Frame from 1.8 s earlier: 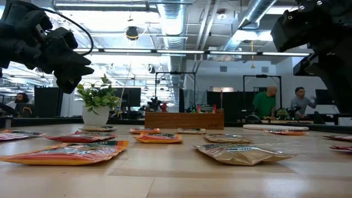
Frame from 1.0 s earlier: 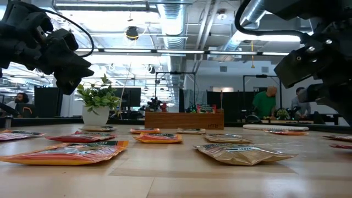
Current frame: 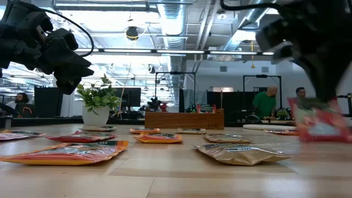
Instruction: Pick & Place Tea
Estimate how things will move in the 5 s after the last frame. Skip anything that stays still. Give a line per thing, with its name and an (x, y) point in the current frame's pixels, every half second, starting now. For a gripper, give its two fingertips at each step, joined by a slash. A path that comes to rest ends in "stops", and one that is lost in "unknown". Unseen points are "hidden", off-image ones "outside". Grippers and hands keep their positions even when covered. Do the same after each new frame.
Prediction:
red tea packet: (320, 120) (229, 80) (207, 101) (207, 107) (207, 111) (208, 114) (208, 114) (208, 115) (209, 115) stops
robot's right gripper: (321, 99)/(321, 99) (236, 70)/(235, 70) (211, 91)/(211, 91) (211, 97)/(211, 97) (212, 99)/(211, 97) (208, 98)/(207, 96) (207, 101)/(207, 101) (208, 106)/(208, 106) (199, 103)/(199, 103) (204, 106)/(204, 106) (206, 106)/(206, 106)

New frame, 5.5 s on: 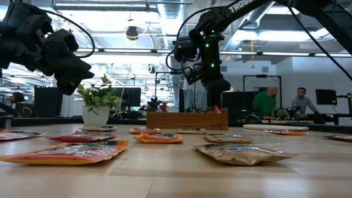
red tea packet: (213, 117) (213, 117) (213, 117) (213, 117) (213, 117) (213, 117) (213, 117) (213, 115) (212, 112) stops
robot's right gripper: (213, 104)/(213, 104) (214, 104)/(214, 104) (217, 106)/(215, 104) (214, 107)/(213, 106) (214, 107)/(213, 107) (214, 107)/(214, 107) (213, 106)/(213, 106) (215, 101)/(215, 101) (212, 88)/(212, 88) (217, 98)/(217, 98) (218, 98)/(218, 98)

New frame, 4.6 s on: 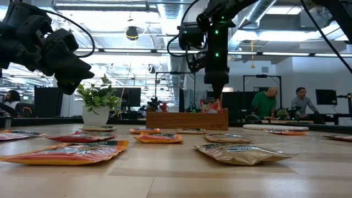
red tea packet: (212, 109) (212, 110) (213, 112) (213, 115) (212, 118) stops
robot's left gripper: (91, 77)/(88, 71) (91, 77)/(88, 71) (91, 77)/(88, 71) (91, 77)/(88, 71) (91, 77)/(87, 70) (86, 79)/(82, 72) (91, 72)/(87, 65) (103, 71)/(101, 65) (109, 115)/(107, 112) (107, 119)/(104, 118) (102, 121)/(98, 120)
robot's right gripper: (216, 98)/(216, 98) (218, 98)/(218, 98) (219, 100)/(219, 100) (220, 100)/(221, 97) (228, 87)/(227, 86) (250, 48)/(248, 49) (288, 64)/(285, 67) (282, 48)/(277, 54) (283, 52)/(278, 57) stops

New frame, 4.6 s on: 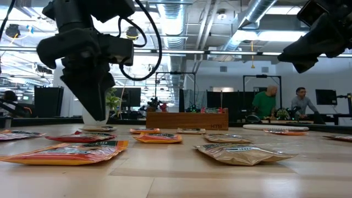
red tea packet: (81, 137) (82, 136) (84, 134) (83, 135) (82, 137) (82, 137) (83, 137) (97, 126) (114, 112) (152, 76) (182, 60)
robot's left gripper: (103, 120)/(100, 119) (102, 122)/(97, 121) (105, 127)/(100, 128) (102, 136)/(98, 137) (105, 126)/(101, 126) (101, 128)/(97, 127) (96, 142)/(92, 143) (97, 141)/(96, 142) (107, 117)/(107, 117) (150, 57)/(150, 57) (184, 39)/(184, 39)
robot's right gripper: (284, 53)/(278, 59) (284, 53)/(278, 59) (285, 52)/(280, 58) (285, 52)/(280, 58) (285, 52)/(280, 58) (285, 52)/(280, 58) (285, 52)/(280, 58) (285, 52)/(280, 58) (284, 48)/(278, 54) (265, 40)/(260, 47) (225, 40)/(222, 46)

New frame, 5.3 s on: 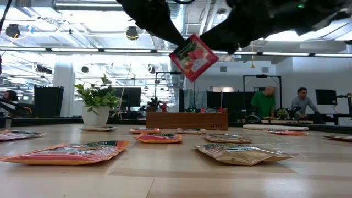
red tea packet: (194, 58) (189, 63) (185, 67) (186, 66) (188, 65) (189, 65) (188, 65) (190, 70) (192, 76) (191, 75) (203, 81)
robot's left gripper: (184, 45)/(184, 45) (175, 56)/(175, 56) (175, 55)/(175, 55) (180, 51)/(180, 51) (180, 50)/(180, 50) (180, 50)/(180, 50) (181, 50)/(181, 50) (169, 51)/(170, 54) (123, 70)/(123, 75) (93, 83)/(94, 86) (85, 84)/(84, 86)
robot's right gripper: (198, 40)/(197, 45) (189, 47)/(187, 52) (188, 42)/(186, 48) (187, 40)/(185, 46) (186, 42)/(186, 44) (186, 43)/(186, 43) (186, 44)/(186, 44) (187, 47)/(187, 47) (189, 60)/(189, 60) (189, 59)/(189, 59) (203, 71)/(203, 71)

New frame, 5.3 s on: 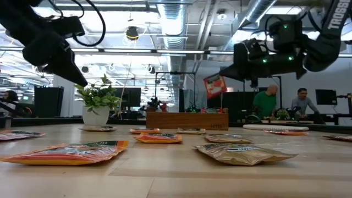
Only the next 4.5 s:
red tea packet: (215, 86) (213, 91) (210, 101) (210, 103) (210, 106) (211, 109) (211, 116) stops
robot's left gripper: (88, 82)/(88, 83) (95, 76)/(95, 76) (95, 76)/(95, 77) (95, 76)/(95, 77) (95, 76)/(95, 77) (95, 76)/(95, 77) (95, 76)/(94, 77) (95, 77)/(93, 77) (81, 90)/(77, 87) (44, 113)/(33, 110)
robot's right gripper: (219, 74)/(219, 74) (216, 80)/(216, 80) (213, 90)/(213, 90) (214, 92)/(214, 92) (214, 94)/(214, 94) (213, 93)/(214, 94) (211, 89)/(213, 91) (212, 83)/(214, 84) (221, 59)/(221, 61) (225, 57)/(224, 59)

